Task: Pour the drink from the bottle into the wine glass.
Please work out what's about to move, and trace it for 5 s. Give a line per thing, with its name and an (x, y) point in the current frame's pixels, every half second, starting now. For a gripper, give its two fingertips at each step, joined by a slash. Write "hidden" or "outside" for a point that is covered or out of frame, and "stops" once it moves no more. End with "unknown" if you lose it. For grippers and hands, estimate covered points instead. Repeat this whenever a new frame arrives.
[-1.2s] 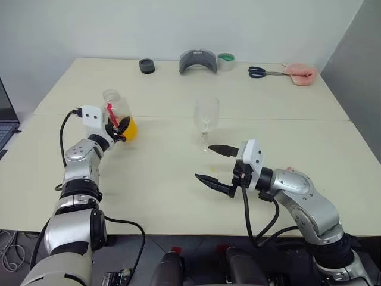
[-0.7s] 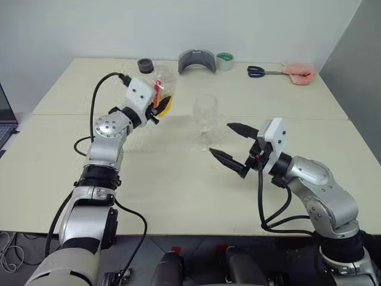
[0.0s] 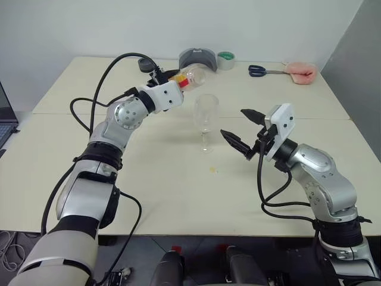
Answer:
clear bottle of orange drink with red strap: (182, 81) (180, 77) (181, 73) (181, 68) (182, 65) (181, 61) (181, 60) (180, 60) (180, 61) (177, 67) (151, 73)
left gripper: (168, 87)/(180, 70) (174, 88)/(181, 66) (176, 85)/(182, 61) (177, 79)/(183, 55) (177, 75)/(182, 51) (177, 72)/(182, 48) (177, 71)/(182, 47) (176, 70)/(181, 46) (176, 71)/(181, 46) (169, 75)/(178, 57) (138, 72)/(161, 76)
right gripper: (220, 130)/(240, 110) (220, 130)/(239, 110) (221, 130)/(240, 110) (219, 133)/(238, 112) (216, 135)/(236, 116) (215, 136)/(234, 117) (214, 137)/(233, 118) (213, 138)/(232, 118) (212, 138)/(231, 118) (208, 138)/(227, 117) (200, 141)/(218, 116)

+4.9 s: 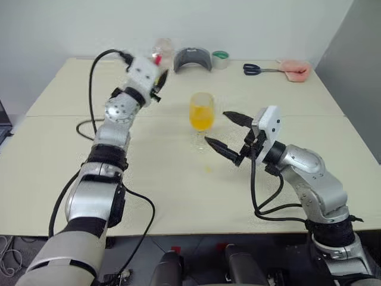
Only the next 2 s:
clear bottle of orange drink with red strap: (159, 65) (121, 105) (123, 119) stops
left gripper: (145, 64)/(168, 69) (107, 105)/(132, 105) (108, 118)/(133, 119) (103, 118)/(140, 122) (99, 126)/(136, 129)
right gripper: (204, 137)/(223, 113) (183, 155)/(198, 127) (181, 154)/(195, 127) (179, 153)/(193, 127) (186, 157)/(202, 133)

